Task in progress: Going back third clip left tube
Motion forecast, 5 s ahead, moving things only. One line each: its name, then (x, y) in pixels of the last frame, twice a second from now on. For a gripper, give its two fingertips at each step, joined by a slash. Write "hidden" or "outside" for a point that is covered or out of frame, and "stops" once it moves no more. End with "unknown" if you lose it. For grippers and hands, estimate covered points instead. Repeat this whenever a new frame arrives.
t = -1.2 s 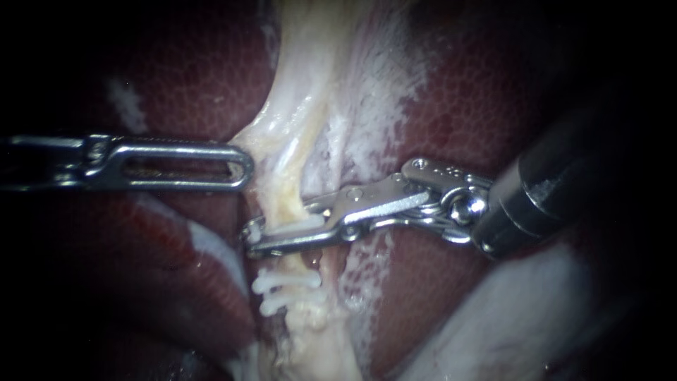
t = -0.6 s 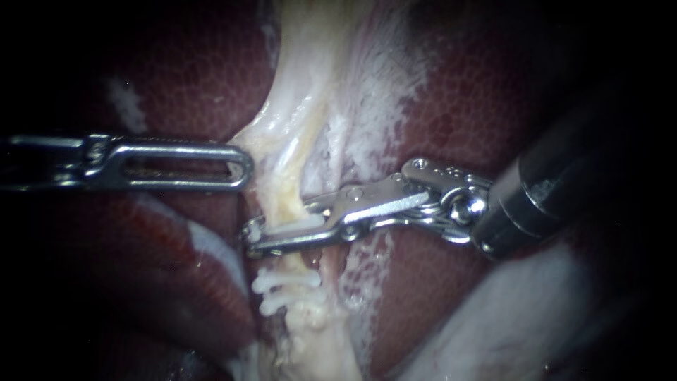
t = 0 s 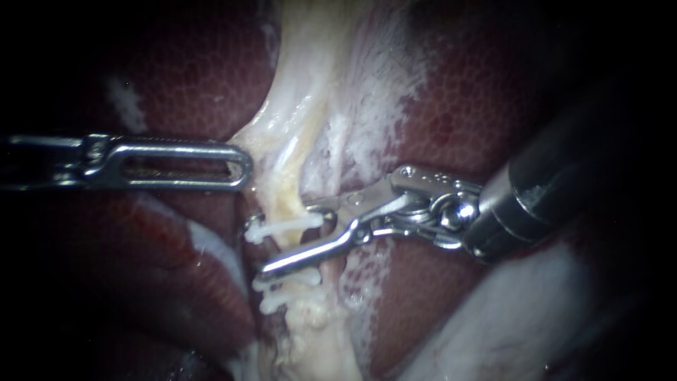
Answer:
white surgical clip: (285, 225) (283, 225) (275, 224) (267, 225) (273, 224) (286, 219) (278, 224) (264, 232) (262, 228) (257, 225) (257, 223)
pale yellowish duct: (286, 212) (284, 212) (277, 213) (271, 214) (276, 212) (284, 209) (279, 212) (270, 216) (267, 214) stops
right gripper: (246, 222)/(257, 277) (246, 217)/(260, 282) (239, 215)/(254, 285) (231, 218)/(246, 287) (237, 216)/(258, 290) (248, 210)/(271, 286) (240, 216)/(259, 287) (226, 224)/(241, 289) (222, 223)/(246, 288) (217, 219)/(239, 286) (219, 214)/(234, 276)

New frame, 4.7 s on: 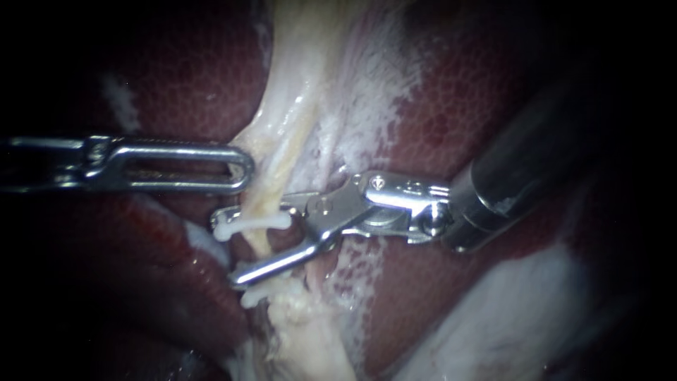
white surgical clip: (253, 224) (259, 222) (266, 219) (270, 218) (272, 218) (285, 218) (286, 221) stops
pale yellowish duct: (261, 212) (267, 210) (274, 209) (277, 208) (277, 208) (285, 207) (285, 209) stops
right gripper: (214, 217)/(232, 283) (222, 213)/(236, 272) (231, 208)/(240, 262) (236, 206)/(244, 257) (223, 210)/(228, 258) (246, 204)/(253, 256) (309, 188)/(304, 245) (350, 184)/(360, 242) (389, 168)/(402, 238) (400, 168)/(414, 241) (406, 168)/(421, 242)

